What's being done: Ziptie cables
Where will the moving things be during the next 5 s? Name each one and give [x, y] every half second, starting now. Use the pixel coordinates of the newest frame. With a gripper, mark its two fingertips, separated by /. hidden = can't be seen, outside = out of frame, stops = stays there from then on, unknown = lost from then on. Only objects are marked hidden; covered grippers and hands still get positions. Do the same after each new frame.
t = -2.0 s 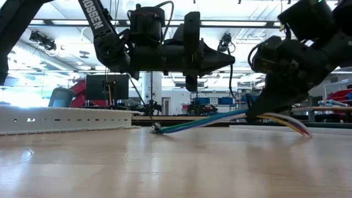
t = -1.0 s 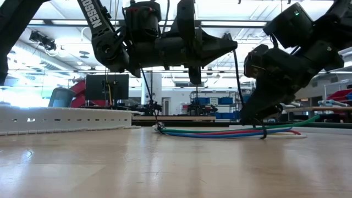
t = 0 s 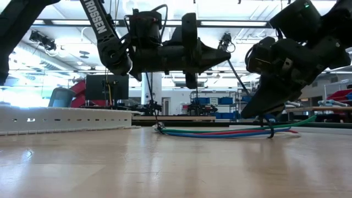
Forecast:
black zip tie: [249, 96] [254, 95] [252, 93] [250, 98] [256, 91] [256, 96] [260, 98] [257, 90] stops
black zip tie: [149, 83] [148, 80] [150, 80] [150, 80] [150, 80] [149, 81] [142, 88] [142, 97] [145, 87] [144, 82] [145, 76]
robot's left gripper: [230, 53]/[230, 53] [226, 58]/[226, 58] [220, 62]/[220, 62] [222, 60]/[222, 60] [227, 64]/[228, 59] [218, 70]/[221, 68] [181, 76]/[185, 76] [140, 72]/[143, 73] [114, 95]/[117, 96] [110, 104]/[111, 106] [99, 105]/[100, 107]
robot's right gripper: [244, 115]/[244, 115] [254, 119]/[254, 119] [264, 126]/[264, 126] [257, 130]/[257, 130] [251, 123]/[250, 127] [245, 118]/[244, 122] [243, 85]/[243, 89] [251, 84]/[251, 87] [254, 93]/[254, 95] [255, 97]/[254, 99] [257, 103]/[257, 105]

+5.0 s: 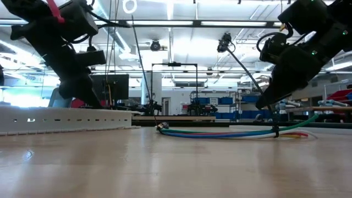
black zip tie: [145, 76] [144, 76] [143, 76] [146, 76] [141, 78] [145, 76] [144, 76] [143, 88] [144, 87] [151, 86] [159, 86]
white slotted cable duct: [62, 120] [57, 120] [55, 120] [56, 120] [56, 120] [56, 120] [56, 120] [56, 120] [56, 120] [86, 120] [115, 121]
robot's left gripper: [99, 105]/[100, 107] [92, 112]/[92, 116] [91, 109]/[91, 109] [126, 96]/[126, 96] [101, 77]/[102, 77] [109, 84]/[114, 86] [93, 104]/[99, 111] [81, 118]/[85, 126] [83, 100]/[87, 109] [59, 107]/[62, 117] [80, 115]/[80, 115]
robot's right gripper: [257, 103]/[257, 105] [255, 101]/[254, 103] [253, 99]/[253, 101] [252, 97]/[251, 99] [252, 98]/[252, 100] [251, 97]/[251, 99] stops

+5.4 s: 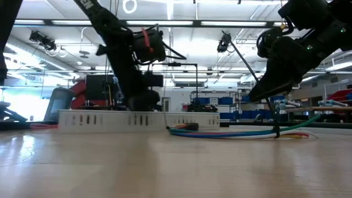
multicolored cable bundle: [241, 134] [244, 134] [245, 134] [245, 134] [245, 134] [245, 134] [244, 134] [254, 133] [263, 133] [261, 132] [259, 132]
black zip tie: [259, 83] [260, 81] [261, 80] [261, 80] [261, 80] [261, 81] [261, 86] [281, 89] [290, 90] [288, 89] [285, 88]
black zip tie: [164, 85] [164, 83] [164, 82] [163, 82] [157, 84] [156, 88] [157, 88] [171, 85] [179, 87] [169, 93] [162, 94]
white slotted cable duct: [139, 121] [147, 121] [150, 121] stops
robot's left gripper: [145, 127]/[145, 128] [152, 115]/[156, 118] [161, 84]/[165, 86] [173, 65]/[176, 62] [173, 54]/[175, 50] [178, 99]/[177, 104] [180, 98]/[179, 102] [187, 88]/[184, 95] [190, 94]/[183, 101] [198, 113]/[188, 118] [203, 120]/[193, 124]
robot's right gripper: [250, 95]/[250, 98] [250, 95]/[250, 98] [250, 96]/[250, 98] [271, 81]/[271, 85] [295, 66]/[292, 74] [283, 104]/[279, 109] [272, 146]/[266, 145] [281, 139]/[280, 139] [295, 137]/[295, 137] [284, 133]/[284, 133] [282, 132]/[282, 132]

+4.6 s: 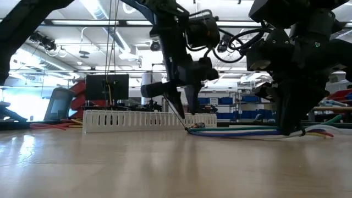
multicolored cable bundle: [260, 132] [259, 132] [258, 131] [258, 131] [257, 123] [227, 101] [189, 101] [174, 107] [164, 97] [156, 96] [148, 98]
black zip tie: [286, 88] [285, 87] [284, 87] [283, 86] [281, 80] [261, 59] [228, 60] [211, 67] [203, 68] [197, 71] [196, 75]
black zip tie: [163, 95] [161, 93] [159, 92] [158, 90] [168, 74] [166, 52] [160, 54] [162, 69] [165, 61] [164, 62] [156, 68]
white slotted cable duct: [150, 121] [150, 121] [150, 121] [150, 121] [150, 121] [150, 121] [149, 121] [147, 121] [145, 121] [144, 122] [139, 122]
robot's left gripper: [192, 114]/[183, 118] [200, 126]/[190, 129] [196, 121]/[186, 124] [190, 137]/[181, 139] [191, 112]/[191, 112] [182, 84]/[182, 84] [162, 98]/[162, 98] [149, 108]/[149, 108] [147, 93]/[147, 93] [144, 92]/[144, 92] [135, 98]/[136, 98]
robot's right gripper: [283, 132]/[283, 132] [281, 131]/[281, 131] [279, 130]/[279, 130] [278, 130]/[278, 130] [285, 135]/[285, 135] [255, 94]/[255, 94] [222, 80]/[222, 80] [203, 91]/[203, 91] [194, 81]/[194, 81] [187, 95]/[187, 95] [186, 96]/[187, 96]

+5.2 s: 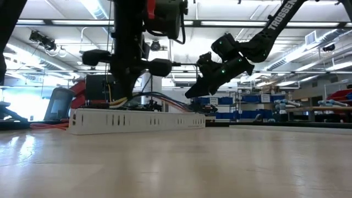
multicolored cable bundle: [145, 99] [136, 102] [135, 108] [134, 109] [133, 109] stops
black zip tie: [196, 76] [189, 79] [185, 77] [183, 76] [182, 77] [180, 77] [179, 78] [179, 75] stops
black zip tie: [153, 69] [147, 68] [143, 65] [141, 61] [138, 57] [131, 55] [124, 54] stops
white slotted cable duct: [137, 122] [131, 122] [130, 122] stops
robot's left gripper: [128, 98]/[128, 98] [115, 99]/[115, 99] [114, 101]/[122, 103] [122, 95]/[135, 97] [113, 51]/[124, 52] [82, 70]/[95, 69] [52, 89]/[62, 90] [59, 88]/[63, 84] [68, 87]/[71, 83] [65, 91]/[69, 81] [64, 107]/[66, 101]
robot's right gripper: [186, 95]/[187, 96] [185, 90]/[186, 93] [182, 89]/[183, 92] [188, 97]/[189, 100] [202, 95]/[202, 97] [233, 99]/[233, 101] [233, 102]/[231, 104] [227, 97]/[226, 99] [225, 97]/[224, 99] [224, 97]/[224, 99] [221, 95]/[221, 97]

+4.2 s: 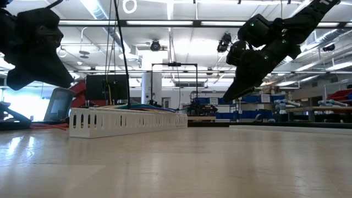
multicolored cable bundle: [131, 108] [131, 108] [131, 108] [131, 108] [139, 93] [142, 94] [145, 97] [143, 96] [133, 101] [130, 104] [129, 105]
black zip tie: [178, 75] [178, 75] [178, 75] [178, 75] [179, 76] [169, 75] [170, 73] [171, 72] [169, 72] [163, 73] [162, 73]
black zip tie: [124, 54] [124, 54] [124, 54] [124, 54] [146, 50] [162, 59] [166, 63] [169, 61] [157, 57] [155, 55] [158, 53]
white slotted cable duct: [128, 122] [128, 122] [128, 122] [128, 122] [135, 122] [149, 122] [163, 123] [153, 122] [133, 122] [125, 122] [124, 122]
robot's left gripper: [69, 86]/[72, 82] [64, 98]/[68, 88] [68, 108]/[68, 103] [82, 120]/[79, 117] [86, 103]/[86, 102] [109, 90]/[110, 87] [113, 97]/[115, 95] [124, 91]/[126, 88] [107, 98]/[110, 95] [95, 102]/[106, 95] [100, 102]/[111, 94]
robot's right gripper: [224, 97]/[224, 99] [223, 97]/[223, 99] [221, 94]/[221, 97] [221, 95]/[221, 97] [220, 94]/[221, 97] [220, 94]/[221, 97] [206, 114]/[206, 115] [172, 119]/[172, 119] [136, 108]/[136, 108] [128, 119]/[128, 119] [127, 117]/[127, 117]

